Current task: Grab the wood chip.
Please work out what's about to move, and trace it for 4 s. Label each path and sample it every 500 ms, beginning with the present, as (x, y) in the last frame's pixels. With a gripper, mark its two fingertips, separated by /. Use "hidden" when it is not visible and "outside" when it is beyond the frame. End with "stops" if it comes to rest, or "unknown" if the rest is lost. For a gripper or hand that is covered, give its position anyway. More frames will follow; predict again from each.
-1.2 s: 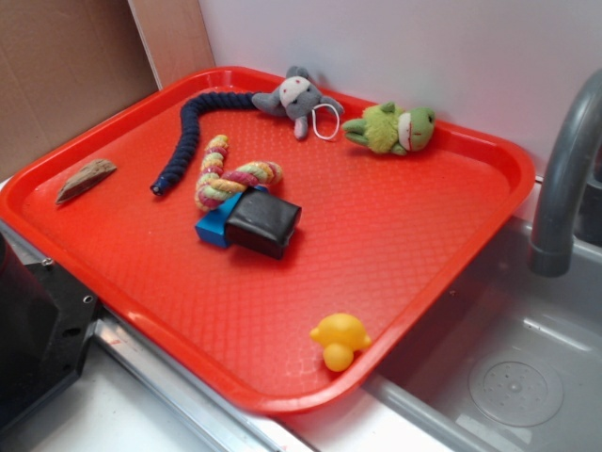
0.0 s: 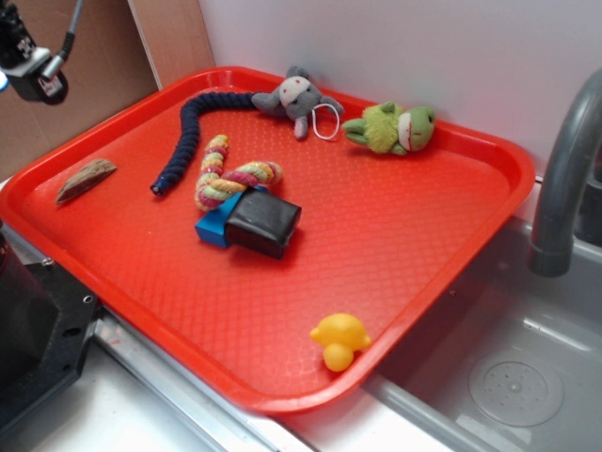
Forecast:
brown wood chip: (86, 180) (86, 180) (87, 178) (100, 175) (119, 174) stops
robot's right gripper: (10, 93)/(57, 103) (29, 151)/(70, 163) (38, 181)/(78, 201) (76, 199)/(115, 220) (109, 140)/(147, 157) (109, 139)/(147, 156) (48, 140)/(111, 136) (72, 176)/(138, 160) (103, 175)/(163, 162)

